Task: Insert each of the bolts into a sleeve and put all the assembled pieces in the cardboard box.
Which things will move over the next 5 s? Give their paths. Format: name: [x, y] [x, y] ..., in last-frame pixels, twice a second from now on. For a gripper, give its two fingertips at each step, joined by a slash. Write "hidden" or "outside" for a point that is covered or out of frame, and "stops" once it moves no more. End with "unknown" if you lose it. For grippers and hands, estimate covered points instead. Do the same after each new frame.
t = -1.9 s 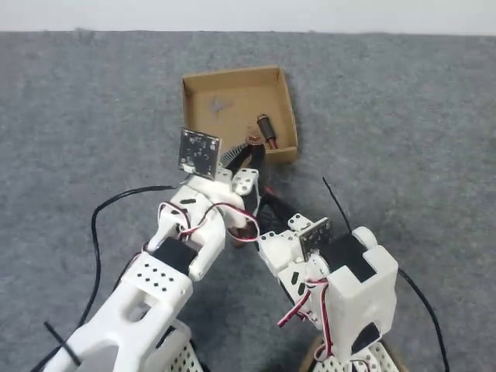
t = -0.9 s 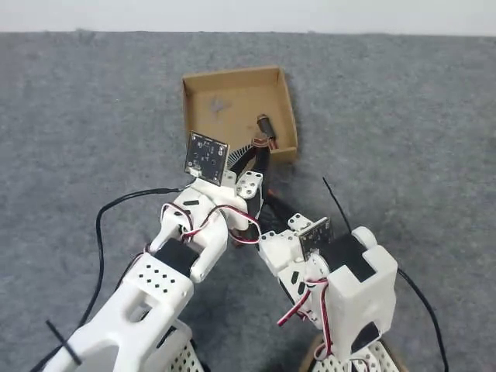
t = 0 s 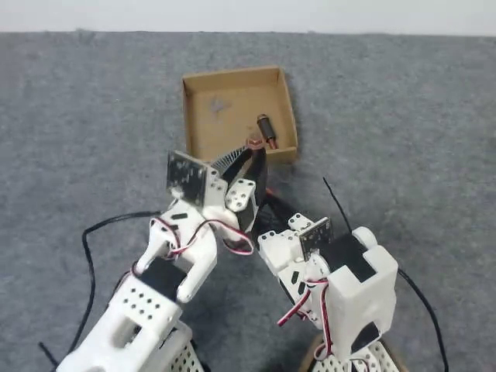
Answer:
copper bolt: [255, 151] [255, 155] [258, 162] [257, 173] [255, 185] [255, 187] [259, 191] stops
left gripper: [250, 148]/[260, 149] [250, 152]/[261, 154] [253, 158]/[263, 160] [252, 170]/[262, 172] [250, 181]/[261, 184] [250, 184]/[260, 186] [252, 183]/[270, 191] [244, 173]/[268, 183] [227, 157]/[253, 164] [173, 152]/[200, 151] [144, 185]/[170, 178]

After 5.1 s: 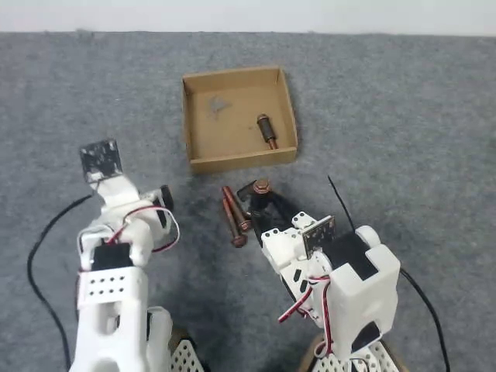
copper bolt: [261, 193] [261, 193] [261, 193] [265, 192] [268, 173] [271, 129] [279, 98] [289, 95] hidden hidden hidden
black sleeve: [260, 194] [260, 194] [260, 194] [264, 191] [268, 172] [271, 127] [279, 95] [289, 91] hidden hidden hidden
left gripper: [140, 193]/[165, 185] [144, 204]/[169, 196] [143, 199]/[167, 192] [141, 201]/[163, 196] [141, 204]/[155, 201] [141, 207]/[147, 207] stops
right gripper: [253, 199]/[268, 194] [253, 199]/[268, 194] [253, 199]/[268, 194] [257, 197]/[272, 191] [260, 177]/[275, 172] [263, 132]/[279, 128] [271, 103]/[287, 101] [281, 101]/[298, 99] [278, 113]/[294, 110] [274, 125]/[292, 120] [272, 130]/[294, 123]

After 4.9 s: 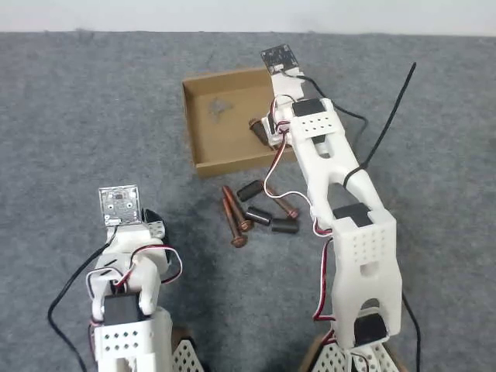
right gripper: [270, 129]/[292, 122] [277, 136]/[300, 128] [285, 164]/[308, 156] [284, 202]/[305, 191] [280, 228]/[295, 212] [280, 229]/[292, 214] [281, 231]/[289, 216] [281, 232]/[286, 219] [280, 231]/[287, 217] [279, 229]/[287, 215] [297, 227]/[308, 217]

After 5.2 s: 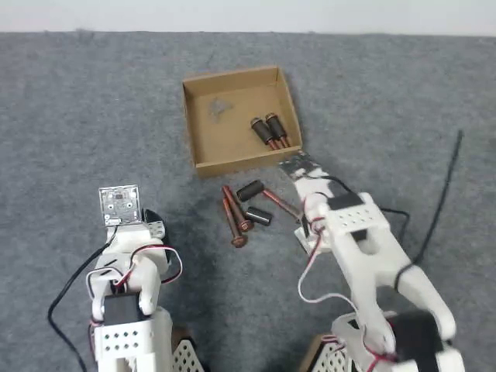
left gripper: [142, 209]/[147, 209] [142, 209]/[147, 209] [142, 209]/[147, 209] [141, 200]/[147, 201] [158, 198]/[164, 200] [187, 199]/[194, 203] [244, 201]/[246, 215] [276, 199]/[272, 218] [286, 197]/[280, 214] [287, 200]/[282, 213] [289, 203]/[285, 212]
right gripper: [309, 226]/[322, 218] [351, 234]/[367, 230] [380, 234]/[395, 236] [380, 234]/[396, 236] [381, 234]/[396, 236] [383, 234]/[399, 236] [395, 234]/[410, 237] stops

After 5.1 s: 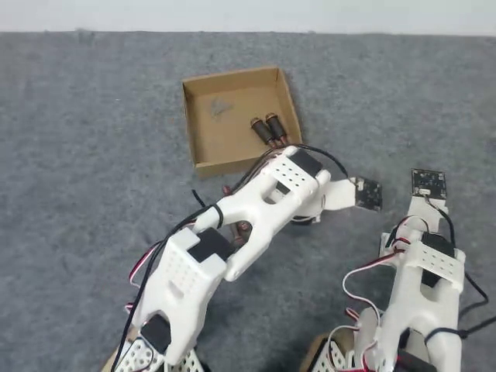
black sleeve: hidden hidden hidden hidden hidden [342, 166] [318, 113] [294, 94] [248, 113] [218, 159] [237, 182]
copper bolt: hidden hidden [280, 175] [223, 174] [158, 194] [112, 228] [110, 231] [111, 231] stops
left gripper: [289, 204]/[285, 212] [292, 174]/[299, 179] [278, 163]/[288, 166] [219, 162]/[228, 163] [152, 184]/[161, 182] [103, 220]/[112, 216] [101, 223]/[111, 219] [103, 223]/[112, 219] stops
right gripper: [396, 235]/[412, 237] [396, 235]/[412, 237] [396, 235]/[412, 237] [391, 230]/[407, 232] [372, 217]/[388, 217] [334, 173]/[351, 170] [309, 118]/[327, 114] [285, 99]/[303, 95] [240, 117]/[256, 112] [211, 163]/[227, 156] [229, 186]/[245, 179]

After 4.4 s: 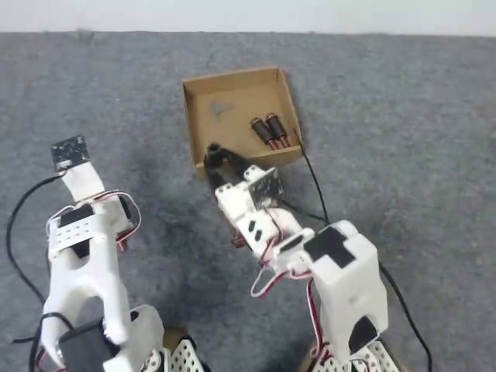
black sleeve: [215, 154] [233, 177] [249, 195] [254, 193] [257, 192] [257, 192] [257, 192] [250, 195] stops
copper bolt: [115, 229] [115, 231] [118, 222] [129, 174] [144, 130] [183, 120] [215, 135] [227, 143] [232, 151] [238, 158] [241, 163]
left gripper: [106, 221]/[115, 218] [107, 222]/[116, 219] [109, 213]/[119, 211] [122, 165]/[132, 163] [138, 120]/[149, 119] [177, 111]/[190, 110] [212, 126]/[225, 126] [224, 135]/[237, 136] [229, 145]/[242, 146] [235, 153]/[247, 155] [238, 157]/[250, 159]
right gripper: [207, 159]/[223, 152] [225, 182]/[242, 174] [241, 200]/[257, 192] [245, 199]/[262, 190] [249, 198]/[266, 189] [249, 198]/[266, 189] [249, 198]/[266, 189] [243, 201]/[259, 192] stops

